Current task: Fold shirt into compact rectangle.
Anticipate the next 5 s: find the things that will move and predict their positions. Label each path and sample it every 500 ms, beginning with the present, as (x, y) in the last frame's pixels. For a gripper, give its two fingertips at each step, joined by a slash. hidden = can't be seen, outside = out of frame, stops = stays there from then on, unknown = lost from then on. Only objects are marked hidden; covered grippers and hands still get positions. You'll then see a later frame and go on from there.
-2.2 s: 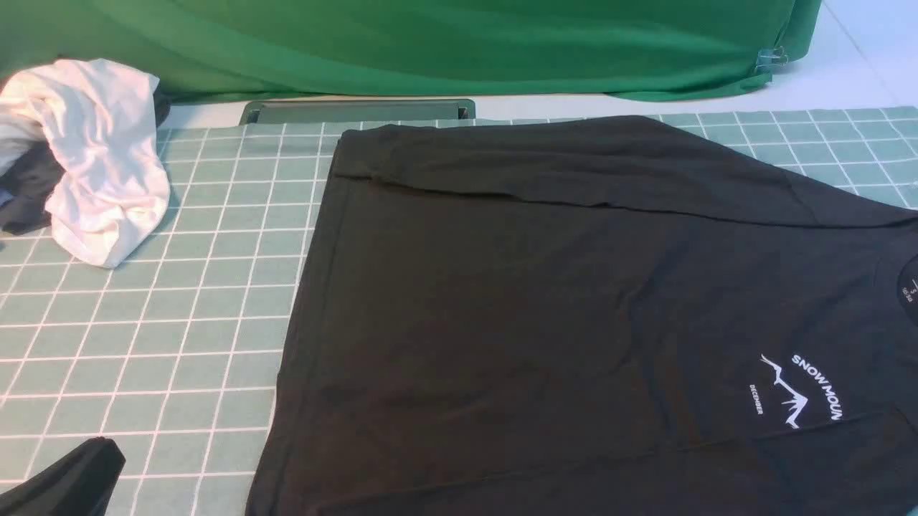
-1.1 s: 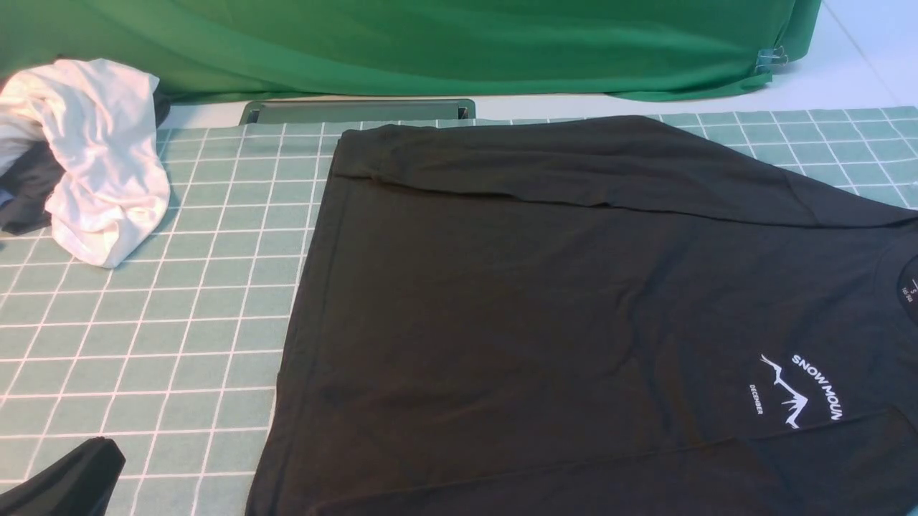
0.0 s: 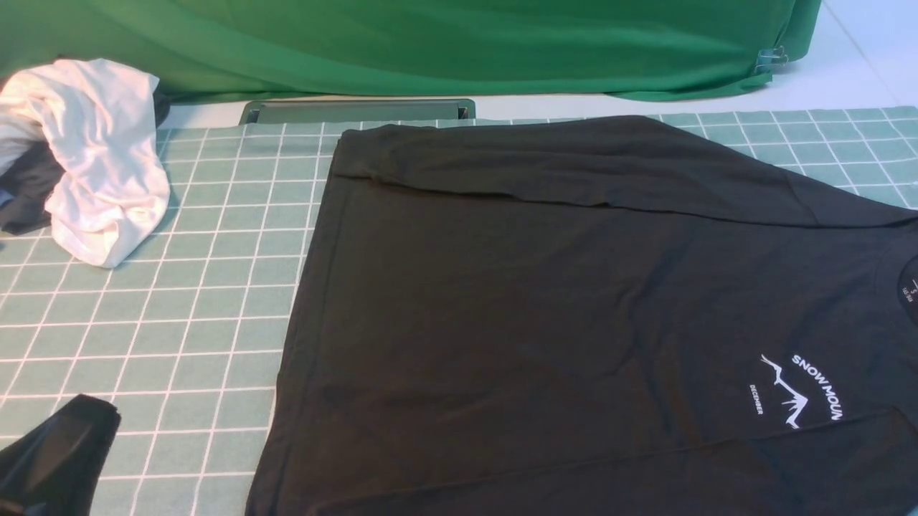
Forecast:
black long-sleeved shirt: (602, 337) (602, 337) (602, 337) (602, 337) (602, 337) (593, 332) (584, 328) (577, 324) stops
robot's left gripper: (99, 414)/(98, 412) (7, 258)/(7, 256) outside outside outside outside (258, 282)/(262, 280) (251, 260)/(255, 259) (264, 272)/(282, 264) (285, 170)/(327, 144) (354, 179)/(381, 162)

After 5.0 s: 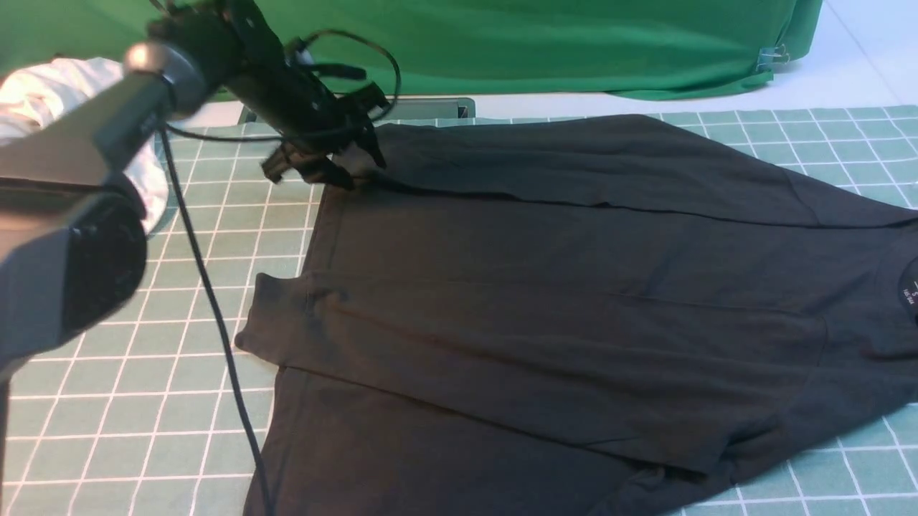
robot's left gripper: (354, 179)/(381, 162) (380, 177)/(398, 163) (388, 160)/(389, 159) (394, 129)/(396, 128) (330, 355)/(332, 354) (281, 307)/(330, 297) (231, 432)/(276, 430) outside outside (248, 497)/(252, 496) (248, 498)/(252, 497)
robot's right gripper: outside outside outside outside outside outside outside outside (898, 334)/outside outside/(755, 481) (703, 508)/(735, 447)

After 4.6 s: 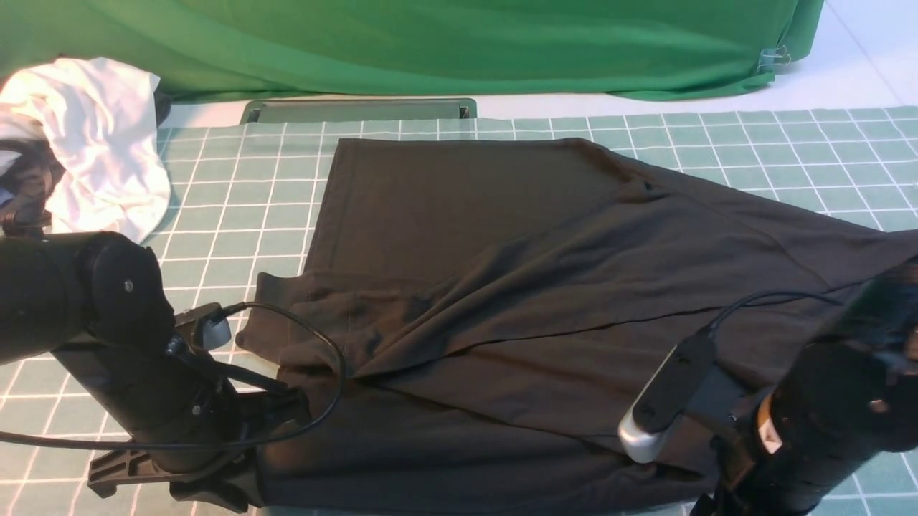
black long-sleeved shirt: (574, 333) (574, 333) (585, 347) (604, 374) (605, 381) (605, 381) (605, 381) (605, 381) (598, 353) (594, 317) (592, 290)
robot's left gripper: (248, 498)/(252, 497) (248, 498)/(252, 497) (247, 483)/(251, 482) outside (280, 453)/(282, 452) outside outside outside (358, 459)/(360, 459) (347, 269)/(349, 268) (377, 190)/(378, 189)
robot's right gripper: outside/(754, 479) (704, 504)/(735, 442) (722, 461)/(725, 455) outside (816, 469)/(820, 464) (814, 468)/(819, 462) (808, 463)/(812, 457) (810, 464)/(814, 459) (799, 439)/(804, 434) (772, 304)/(777, 301) (723, 243)/(729, 240)

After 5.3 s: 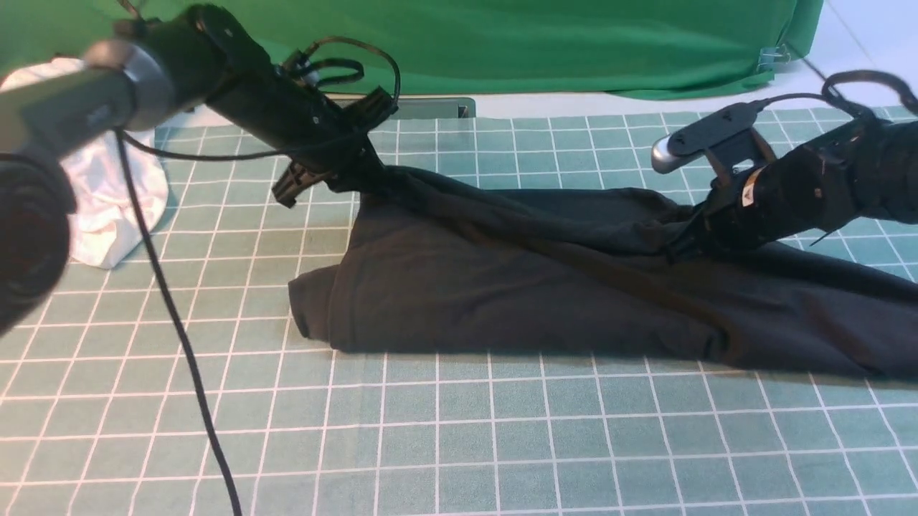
black long-sleeved shirt: (591, 280) (591, 280) (591, 279) (591, 278) (591, 277) (591, 277) (591, 277) (591, 277) (592, 277) (595, 278) (578, 294)
robot's left gripper: (387, 185)/(389, 184) (357, 137)/(369, 124) (327, 145)/(346, 131) (333, 136)/(341, 130) (369, 163)/(378, 159) (319, 312)/(331, 307) (298, 318)/(340, 304) (308, 297)/(365, 279) (302, 315)/(360, 302) (338, 328)/(383, 316) (345, 329)/(354, 326)
robot's right gripper: (692, 238)/(707, 231) (707, 176)/(718, 171) (669, 274)/(676, 272) (651, 147)/(657, 146) (733, 159)/(736, 158) (781, 197)/(784, 197) stops

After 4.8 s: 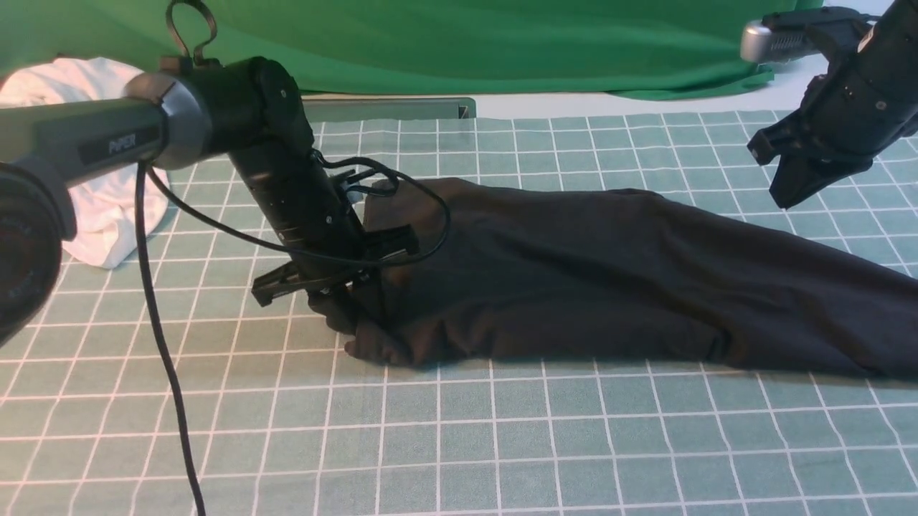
black long-sleeved shirt: (600, 281) (536, 321) (514, 334) (505, 339) (506, 339) (506, 338) (505, 336) (505, 335) (527, 351) (566, 384) (577, 400)
robot's left gripper: (371, 335)/(380, 332) (261, 396)/(270, 393) (202, 407)/(212, 404) (203, 402)/(213, 400) (200, 398)/(210, 396) (195, 394)/(206, 392) (194, 389)/(204, 388) (201, 389)/(211, 387) (212, 390)/(222, 388) (302, 490)/(311, 488) (298, 487)/(308, 486)
robot's right gripper: (781, 198)/(784, 198) (854, 232)/(857, 232) outside (909, 391)/outside (915, 354)/outside outside outside (871, 335)/outside outside outside outside

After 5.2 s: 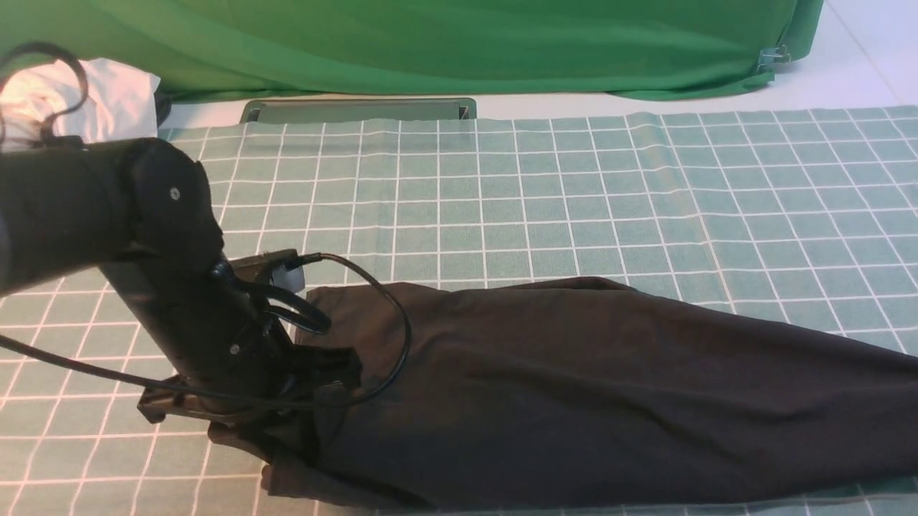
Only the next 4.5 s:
black long-sleeved shirt: (574, 401) (578, 404) (575, 395) (567, 379) (516, 392) (497, 401) stops
robot's left gripper: (294, 458)/(304, 457) (297, 463)/(337, 455) (248, 285)/(308, 272) (151, 161)/(152, 160) (148, 158)/(150, 157) (147, 154)/(149, 153) (145, 151)/(147, 150) (145, 158)/(147, 157) stops
robot's right gripper: outside outside outside (729, 159)/(743, 159) (398, 281)/(412, 277) (340, 366)/(363, 358) (357, 331)/(383, 319) (344, 421)/(347, 420) (470, 132)/(474, 130) outside

